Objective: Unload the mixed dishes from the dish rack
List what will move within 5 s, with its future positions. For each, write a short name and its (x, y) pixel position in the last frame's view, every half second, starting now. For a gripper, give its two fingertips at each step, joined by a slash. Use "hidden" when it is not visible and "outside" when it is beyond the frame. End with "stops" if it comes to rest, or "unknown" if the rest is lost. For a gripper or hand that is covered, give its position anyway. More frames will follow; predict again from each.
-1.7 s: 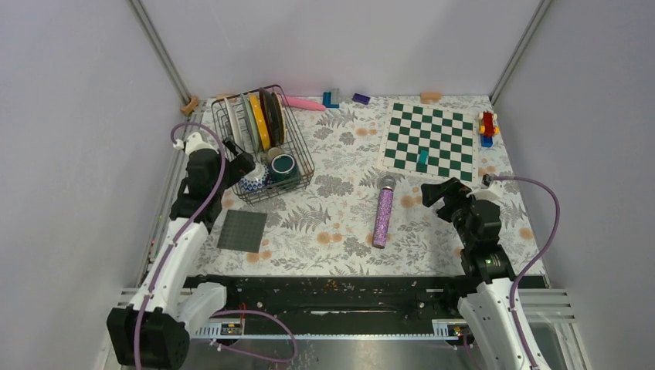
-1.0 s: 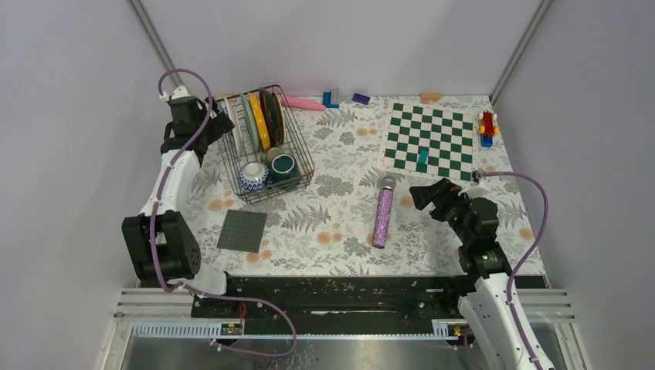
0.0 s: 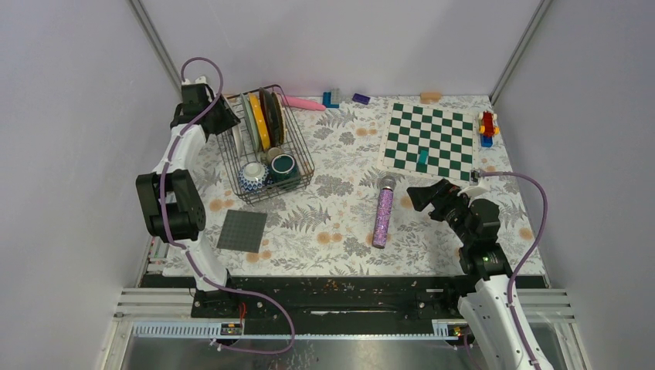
white plate with green and red rim: (233, 124) (233, 124) (229, 121) (222, 116) (215, 111) (280, 133) (338, 168) (358, 194) (363, 190) (366, 188) (371, 189)
robot's left gripper: (232, 124)/(239, 120) (233, 122)/(238, 119) (237, 121)/(238, 120) (238, 119)/(239, 119) (216, 88)/(217, 87) (276, 105)/(277, 106) (335, 191)/(335, 192) (349, 214)/(349, 215) (356, 211)/(356, 212) (363, 196)/(357, 223) (357, 194)/(358, 228)
robot's right gripper: (409, 188)/(428, 194) (409, 188)/(428, 194) (411, 189)/(431, 196) (411, 191)/(431, 198) (412, 191)/(431, 199) (412, 193)/(429, 203) (399, 202)/(411, 212) (390, 195)/(396, 208) (390, 201)/(391, 205) (390, 206)/(390, 206) (395, 205)/(395, 205)

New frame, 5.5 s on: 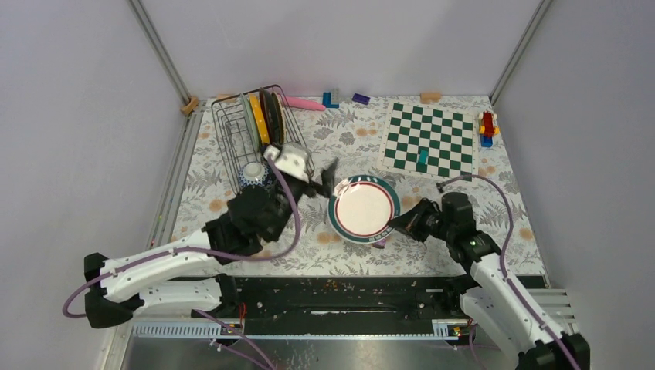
white plate with green and red rim: (364, 210) (337, 231) (327, 229) stops
robot's left gripper: (299, 142)/(337, 158) (247, 172)/(276, 161) (245, 179)/(273, 167) (246, 179)/(274, 167) (247, 180)/(275, 168) (245, 183)/(273, 171) (220, 147)/(247, 131) (226, 114)/(249, 103) (234, 113)/(247, 106) (237, 115)/(250, 109) (240, 117)/(252, 111)
robot's right gripper: (389, 223)/(389, 223) (364, 235)/(364, 235) (351, 230)/(354, 231) (346, 228)/(356, 232) (348, 223)/(364, 229) (360, 196)/(381, 198) (394, 194)/(417, 197) (393, 200)/(418, 203) stops

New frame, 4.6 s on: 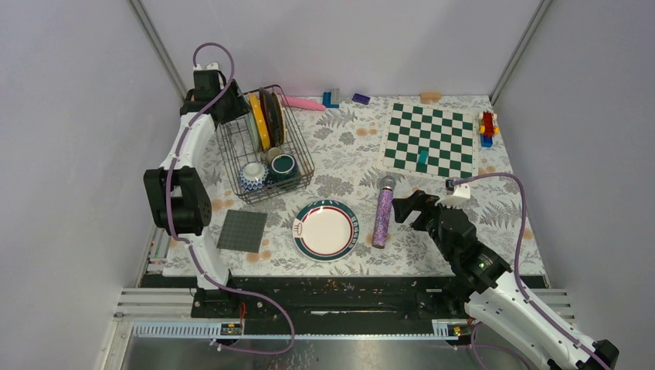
pale green flower plate: (250, 123) (250, 123) (250, 123) (249, 123) (246, 123) (244, 124) (241, 124) (238, 125) (247, 123) (287, 141) (330, 175)
robot's left gripper: (237, 115)/(250, 109) (242, 117)/(253, 111) (245, 116)/(254, 111) (248, 116)/(254, 112) (248, 115)/(252, 113) (245, 118)/(248, 117) (245, 121)/(247, 119) (241, 119)/(244, 118) (236, 117)/(240, 116) (279, 137)/(283, 139) (329, 190)/(330, 195)

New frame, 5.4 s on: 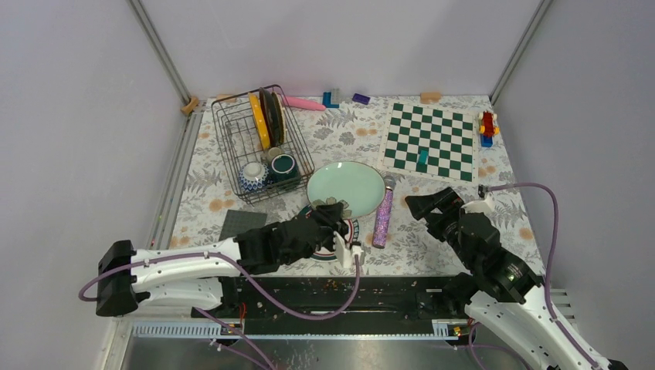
pale green flower plate: (346, 190) (352, 189) (351, 191) (350, 193) (354, 191) (366, 183) (342, 216) (328, 225) stops
robot's left gripper: (343, 205)/(343, 209) (348, 206)/(348, 210) (348, 205)/(348, 208) (348, 206)/(347, 210) (351, 195)/(348, 222) (347, 169)/(363, 207) (264, 172)/(296, 169) (251, 178)/(281, 168) (248, 177)/(278, 167) (253, 179)/(282, 169) (253, 179)/(283, 169)
robot's right gripper: (407, 197)/(424, 212) (375, 196)/(390, 208) (369, 200)/(376, 206) (373, 203)/(373, 204) (376, 204)/(376, 205) (387, 198)/(387, 199) (367, 222)/(367, 222) (353, 227)/(353, 227) (349, 227)/(350, 228) (341, 221)/(349, 225) (343, 222)/(354, 227)

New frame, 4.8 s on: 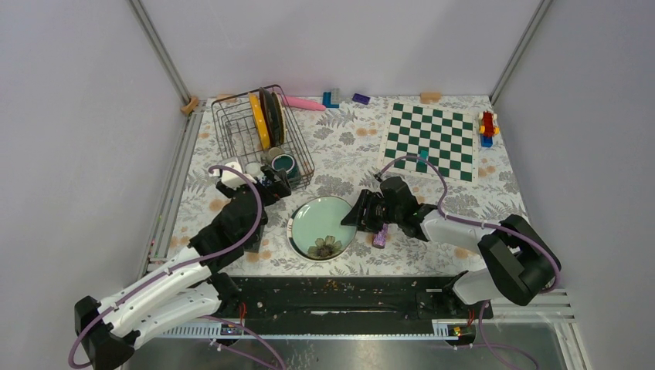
robot's left gripper: (253, 179)/(283, 169) (253, 179)/(283, 169) (256, 180)/(286, 171) (258, 180)/(288, 171) (236, 158)/(265, 142) (223, 114)/(247, 97) (241, 112)/(258, 100) (246, 117)/(261, 106) (251, 116)/(263, 108) (252, 115)/(258, 110) (253, 113)/(258, 110)
robot's right gripper: (341, 222)/(351, 226) (343, 222)/(356, 228) (339, 222)/(358, 227) (339, 223)/(362, 227) (354, 214)/(379, 217) (383, 207)/(407, 213) (387, 206)/(411, 212) (390, 204)/(414, 210) stops

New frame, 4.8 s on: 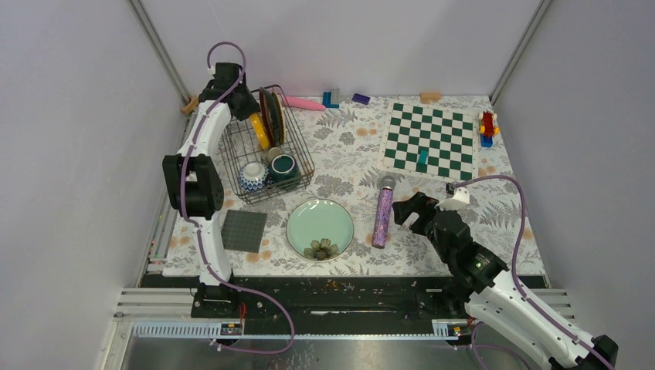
yellow polka-dot plate: (257, 123) (258, 123) (253, 113) (245, 102) (274, 106) (302, 129) (328, 165) (349, 184) (354, 188) (354, 193) (353, 201)
robot's left gripper: (253, 113)/(258, 110) (253, 113)/(258, 110) (250, 105)/(255, 101) (240, 89)/(245, 85) (251, 98)/(257, 97) (306, 133)/(311, 138) (337, 190)/(339, 196) (351, 203)/(351, 208) (356, 208)/(355, 213) (358, 212)/(357, 216) (362, 202)/(358, 224)
robot's right gripper: (394, 203)/(419, 210) (394, 203)/(419, 210) (395, 203)/(420, 210) (396, 203)/(420, 210) (395, 203)/(419, 210) (394, 203)/(416, 211) (387, 194)/(405, 206) (385, 187)/(398, 201) (375, 199)/(383, 205) (380, 203)/(383, 206) (381, 206)/(384, 208)

